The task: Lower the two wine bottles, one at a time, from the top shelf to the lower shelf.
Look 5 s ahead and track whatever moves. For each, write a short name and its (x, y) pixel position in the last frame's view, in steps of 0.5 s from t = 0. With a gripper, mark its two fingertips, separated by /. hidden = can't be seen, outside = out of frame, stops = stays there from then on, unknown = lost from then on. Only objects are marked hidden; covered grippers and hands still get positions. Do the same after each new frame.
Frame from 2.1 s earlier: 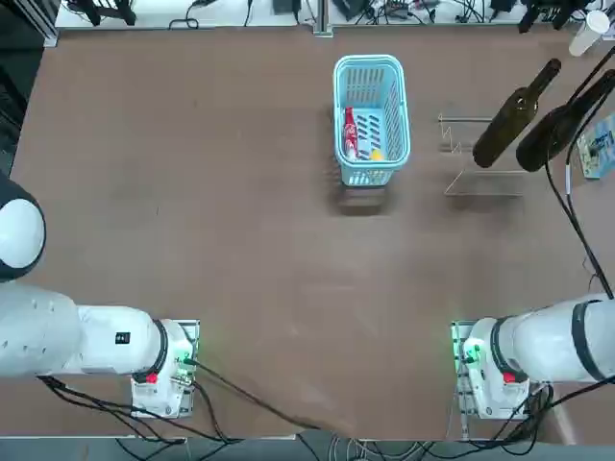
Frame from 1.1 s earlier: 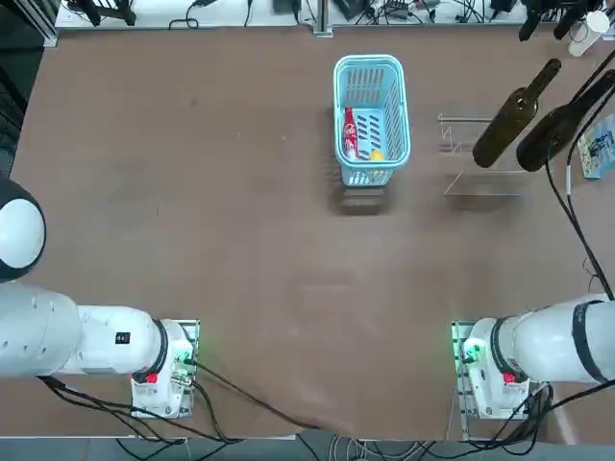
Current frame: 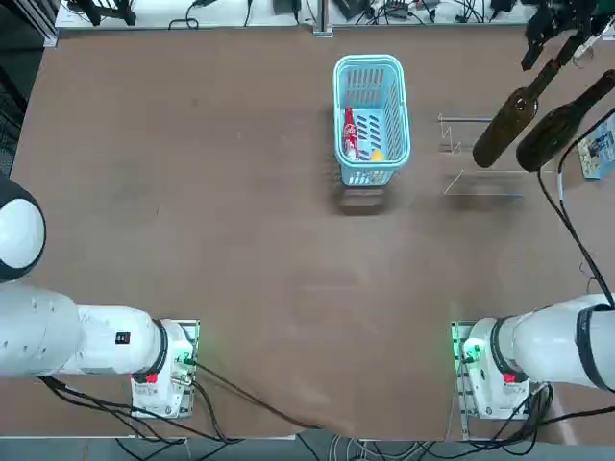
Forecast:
slim brown wine bottle: (512, 118) (512, 118) (512, 118) (512, 118) (512, 118) (511, 111) (508, 96) (503, 74) (494, 60) (490, 64) (487, 73)
right gripper: (526, 67)/(560, 63) (526, 77)/(559, 73) (526, 82)/(556, 79) (529, 84)/(554, 81) (533, 85)/(552, 84) (534, 79)/(549, 78) (530, 65)/(546, 62) (523, 43)/(539, 40) (511, 31)/(527, 28) (506, 36)/(523, 33) (503, 46)/(518, 42)

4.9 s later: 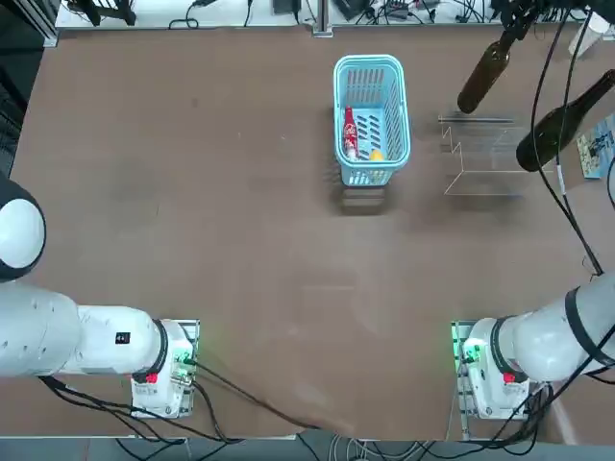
slim brown wine bottle: (487, 70) (485, 84) (485, 91) stops
right gripper: (504, 42)/(519, 38) (500, 56)/(515, 52) (500, 62)/(515, 59) (501, 63)/(516, 60) (500, 64)/(517, 59) (498, 56)/(527, 46) (520, 33)/(551, 26) (551, 27)/(580, 23) (590, 37)/(613, 36) (595, 63)/(613, 61) (590, 78)/(613, 77)

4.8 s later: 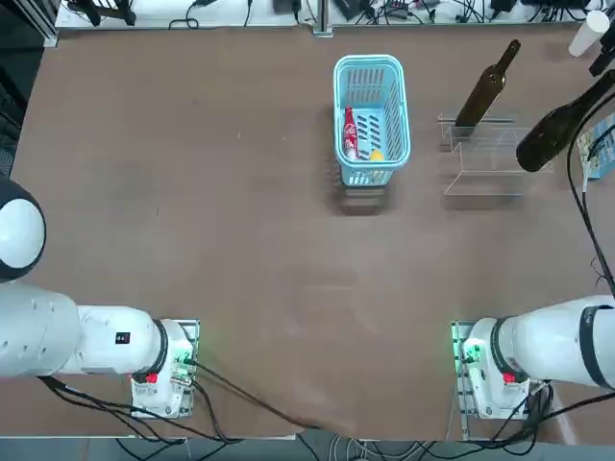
wide dark green wine bottle: (559, 128) (559, 128) (559, 128) (559, 128) (559, 128) (559, 128) (559, 128) (559, 128) (559, 126) (561, 118) (559, 96)
right gripper: (593, 73)/(613, 71) (587, 84)/(613, 83) (583, 89)/(613, 88) (583, 91)/(613, 91) (584, 92)/(612, 93) (589, 92)/(609, 94) (591, 93)/(608, 96) (592, 93)/(607, 96) (592, 92)/(607, 95) (595, 85)/(610, 88) (592, 61)/(608, 65)

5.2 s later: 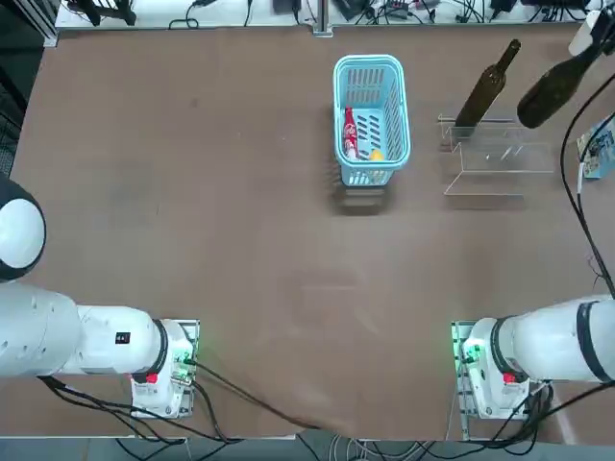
wide dark green wine bottle: (558, 85) (542, 78) (538, 68) (535, 71) (532, 76) (529, 85) (527, 91) (525, 95) stops
right gripper: (591, 50)/(606, 53) (572, 41)/(587, 44) (565, 32)/(580, 34) (561, 36)/(577, 39) (558, 42)/(573, 45) (555, 52)/(570, 55) (553, 57)/(569, 60) (552, 62)/(568, 65) (552, 62)/(568, 66) (552, 57)/(572, 61) (559, 39)/(581, 44)

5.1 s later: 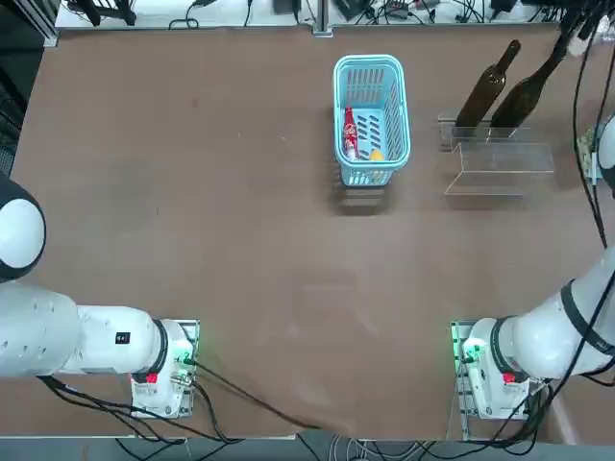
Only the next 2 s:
right gripper: (561, 34)/(583, 38) (559, 13)/(587, 17) (548, 4)/(582, 6) (534, 25)/(571, 21) (530, 37)/(569, 31)

